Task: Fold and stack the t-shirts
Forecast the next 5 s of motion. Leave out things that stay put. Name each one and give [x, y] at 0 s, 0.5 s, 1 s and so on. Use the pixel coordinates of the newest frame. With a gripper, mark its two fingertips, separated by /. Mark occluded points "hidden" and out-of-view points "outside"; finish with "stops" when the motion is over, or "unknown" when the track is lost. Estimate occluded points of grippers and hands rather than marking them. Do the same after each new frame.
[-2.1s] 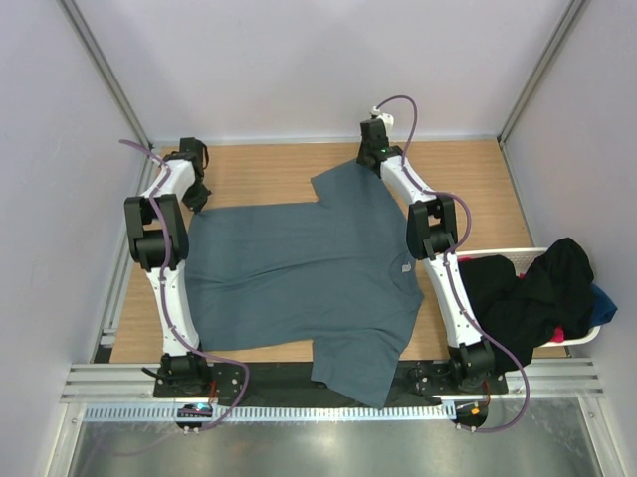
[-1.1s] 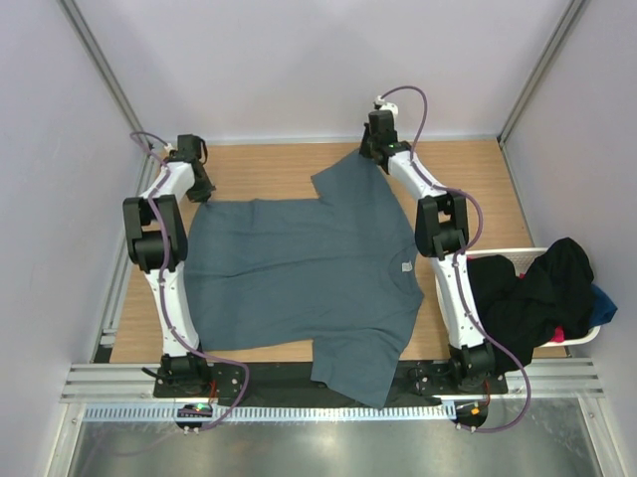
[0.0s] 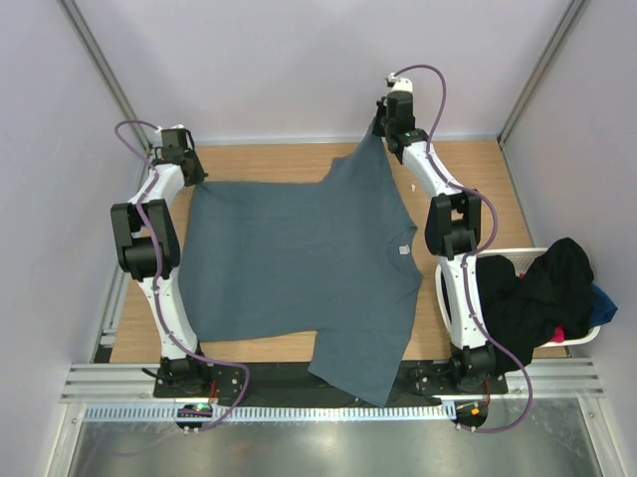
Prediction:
grey-blue t-shirt: [309, 262] [307, 246] [307, 247] [306, 253] [305, 259] [305, 264] [304, 268] stops
robot's left gripper: [200, 179]/[200, 179] [199, 166]/[199, 166] [198, 178]/[198, 178] [195, 187]/[195, 187] [194, 202]/[194, 202] [189, 206]/[190, 206] [192, 220]/[192, 220] [194, 227]/[194, 226] [191, 226]/[191, 226] [190, 227]/[190, 227] [178, 233]/[199, 229]
robot's right gripper: [376, 122]/[376, 122] [378, 108]/[378, 108] [377, 121]/[377, 121] [386, 118]/[386, 118] [391, 153]/[391, 153] [399, 164]/[399, 164] [403, 191]/[403, 191] [405, 211]/[405, 211] [406, 212]/[406, 212] [406, 222]/[406, 222] [399, 237]/[401, 237]

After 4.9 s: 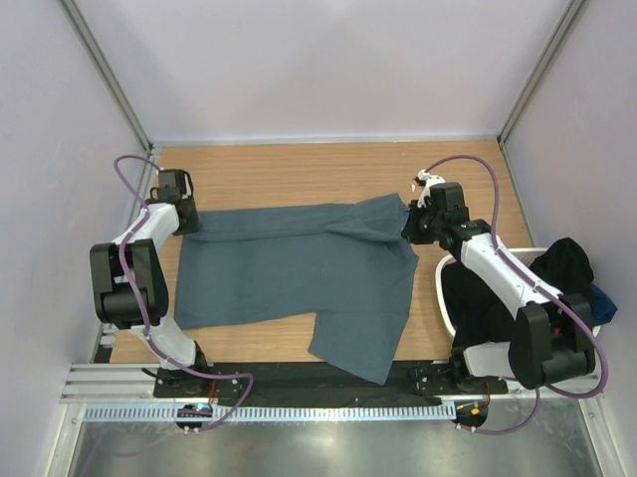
robot's left gripper: [186, 231]/[194, 230] [187, 215]/[215, 206] [245, 220]/[271, 214] [240, 223]/[272, 214] [236, 224]/[269, 215] [233, 226]/[266, 217] [231, 235]/[264, 227] [232, 239]/[264, 230] [263, 242]/[295, 235] [297, 250]/[330, 249] [298, 251]/[330, 252]
robot's right gripper: [403, 233]/[403, 233] [388, 238]/[410, 238] [358, 225]/[377, 223] [351, 218]/[367, 216] [354, 220]/[354, 220] [339, 233]/[339, 233] [325, 263]/[325, 263] [325, 268]/[338, 266] [373, 252]/[394, 257] [387, 263]/[402, 267] [391, 265]/[391, 265]

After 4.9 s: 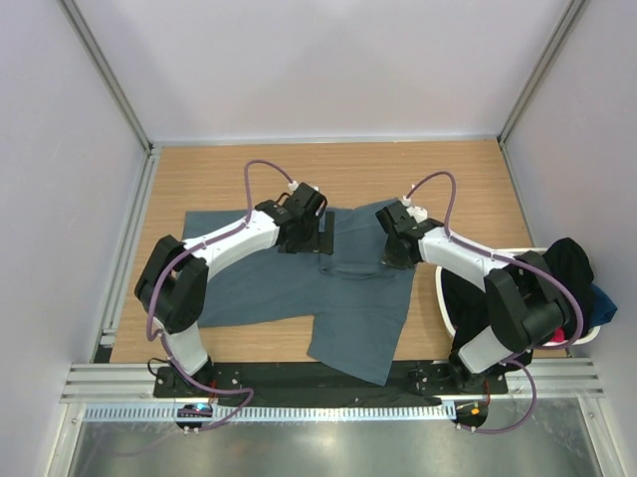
robot's left gripper: [298, 251]/[330, 252] [297, 252]/[329, 252] [296, 253]/[328, 254] [301, 258]/[332, 258] [316, 273]/[337, 271] [319, 278]/[326, 277] [321, 276]/[321, 276] [317, 275]/[321, 275] [259, 213]/[275, 205] [217, 222]/[228, 214] [215, 219]/[224, 212]
robot's right gripper: [391, 265]/[391, 265] [392, 269]/[392, 269] [388, 275]/[388, 275] [391, 295]/[398, 296] [389, 273]/[404, 276] [391, 268]/[405, 271] [390, 268]/[403, 271] [388, 259]/[400, 262] [380, 216]/[391, 219] [384, 211]/[394, 215] [385, 203]/[395, 207]

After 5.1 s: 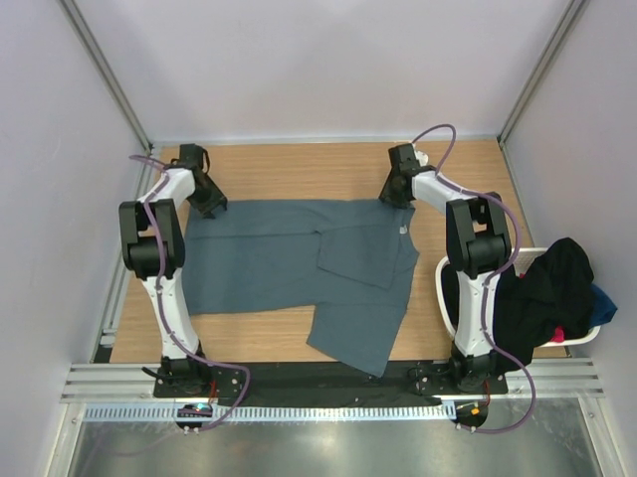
grey-blue t-shirt: [306, 265] [307, 240] [308, 233] stops
robot's left gripper: [215, 216]/[224, 209] [222, 190]/[230, 182] [205, 173]/[228, 156] [176, 242]/[200, 218] [173, 273]/[185, 255] [178, 276]/[184, 267] [179, 274]/[180, 272] [181, 273]/[181, 273] stops
robot's right gripper: [386, 201]/[395, 205] [386, 180]/[395, 184] [385, 160]/[414, 170] [384, 214]/[413, 225] [380, 248]/[410, 258] [378, 253]/[408, 262] [376, 266]/[407, 273] [365, 300]/[395, 304] [362, 328]/[384, 331] [364, 331]/[379, 333] [373, 333]/[374, 334]

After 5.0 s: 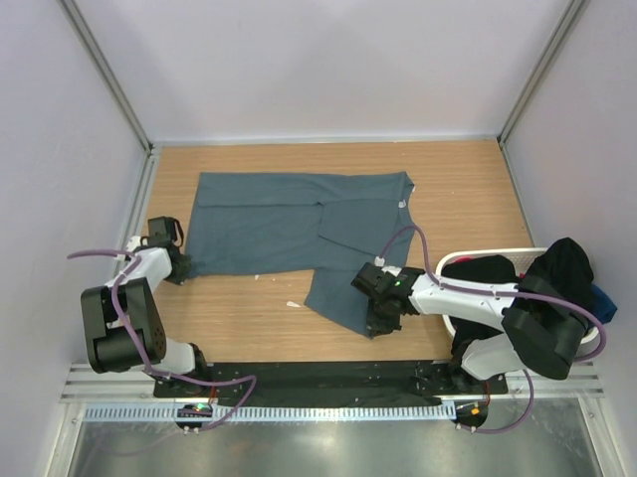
grey-blue t-shirt: [308, 233] [307, 231] [304, 226] [301, 222] [301, 218] [300, 214] [300, 211] stops
robot's left gripper: [184, 277]/[184, 276] [185, 276]/[185, 275] [179, 257]/[179, 256] [177, 246]/[177, 245] [180, 233]/[180, 233] [179, 224]/[179, 224] [172, 223]/[173, 223] [173, 214]/[173, 214] [175, 214]/[175, 213] [177, 206]/[178, 206] [177, 206]/[178, 206]
robot's right gripper: [373, 333]/[373, 333] [371, 312]/[371, 312] [384, 262]/[384, 262] [390, 232]/[390, 232] [390, 212]/[390, 212] [386, 194]/[386, 194] [388, 185]/[388, 185] [388, 185]/[388, 185] [396, 181]/[396, 181] [396, 179]/[396, 179] [391, 173]/[391, 173]

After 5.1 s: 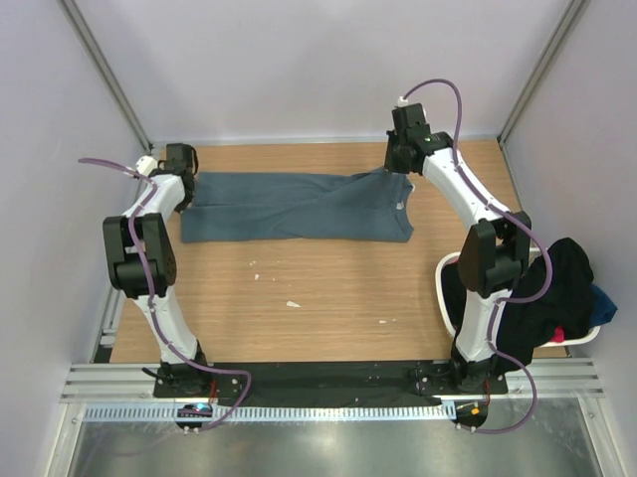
grey-blue t-shirt: [300, 206] [300, 205] [300, 205] [301, 205] [301, 205] [301, 205] [301, 205] [301, 207] [301, 210] [303, 226] [304, 228]
robot's left gripper: [177, 207]/[177, 207] [175, 214]/[175, 214] [176, 211]/[176, 210] [184, 205]/[184, 205] [181, 208]/[190, 198] [205, 172]/[230, 157] [260, 194]/[287, 186] [225, 218]/[248, 206] [217, 231]/[237, 219] [209, 253]/[229, 241] [255, 189]/[279, 183]
robot's right gripper: [391, 168]/[391, 168] [388, 165]/[388, 165] [392, 172]/[392, 172] [397, 171]/[397, 171] [388, 176]/[398, 177] [385, 169]/[415, 175] [391, 223]/[412, 228] [394, 230]/[402, 231] [405, 236]/[406, 236] [411, 250]/[412, 251] [398, 202]/[414, 205]

